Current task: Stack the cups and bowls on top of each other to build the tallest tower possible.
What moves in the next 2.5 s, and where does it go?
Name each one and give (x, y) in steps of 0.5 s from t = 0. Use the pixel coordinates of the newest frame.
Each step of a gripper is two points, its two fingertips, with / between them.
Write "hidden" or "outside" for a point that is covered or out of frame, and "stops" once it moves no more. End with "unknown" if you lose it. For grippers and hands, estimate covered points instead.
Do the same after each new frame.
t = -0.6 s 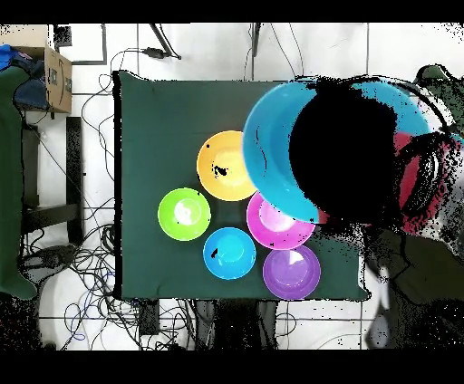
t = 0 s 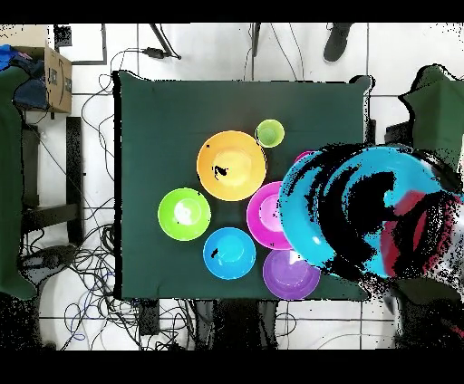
blue plastic bowl: (366, 210) (346, 162) (331, 168) (330, 182) (328, 183) (332, 189)
gripper: (437, 220)/(437, 220) (402, 173)/(402, 173) (374, 174)/(374, 174) (367, 189)/(367, 189) (363, 190)/(363, 190) (364, 197)/(364, 197)

